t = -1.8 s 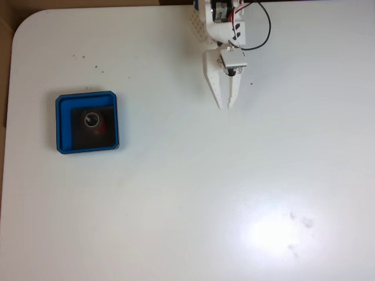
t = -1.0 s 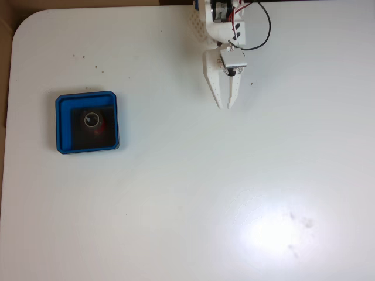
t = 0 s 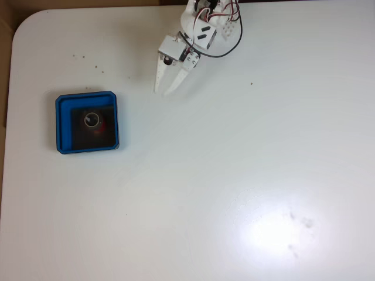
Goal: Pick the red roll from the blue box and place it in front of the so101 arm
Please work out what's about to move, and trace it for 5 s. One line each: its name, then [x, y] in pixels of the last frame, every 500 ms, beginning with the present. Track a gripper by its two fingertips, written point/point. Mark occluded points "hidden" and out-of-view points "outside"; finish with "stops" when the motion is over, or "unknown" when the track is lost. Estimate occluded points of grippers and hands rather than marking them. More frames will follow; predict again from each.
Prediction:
gripper: [157, 93]/[158, 93] [131, 74]/[131, 74] [124, 80]/[124, 80] [103, 97]/[103, 97] [91, 114]/[91, 115] [87, 121]/[87, 121] [84, 120]/[85, 124] [90, 121]/[92, 132] [93, 122]/[95, 132] [95, 123]/[97, 133] [97, 123]/[100, 134]

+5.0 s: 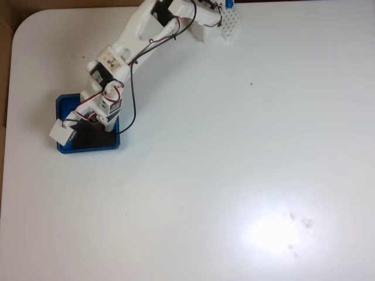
red tape roll: [94, 119] [94, 119] [95, 118] [95, 118] [89, 119] [73, 108] [87, 101] [147, 97] [174, 103] [199, 108] [208, 111]
gripper: [97, 123]/[100, 134] [98, 123]/[100, 134] [99, 123]/[99, 124] [99, 123]/[99, 124] [93, 124]/[94, 124] [76, 120]/[76, 120] [75, 113]/[75, 114] [146, 110]/[147, 110] [206, 104]/[206, 105] [214, 109]/[214, 110] [214, 117]/[214, 117]

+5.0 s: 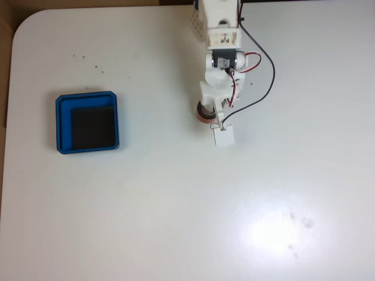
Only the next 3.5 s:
red tape roll: [208, 111] [208, 115] [208, 120] stops
gripper: [214, 117]/[214, 117] [214, 120]/[214, 120] [214, 125]/[214, 126] [214, 126]/[214, 126] [214, 128]/[219, 130] [213, 115]/[218, 116] [218, 102]/[224, 102] [227, 106]/[232, 105]

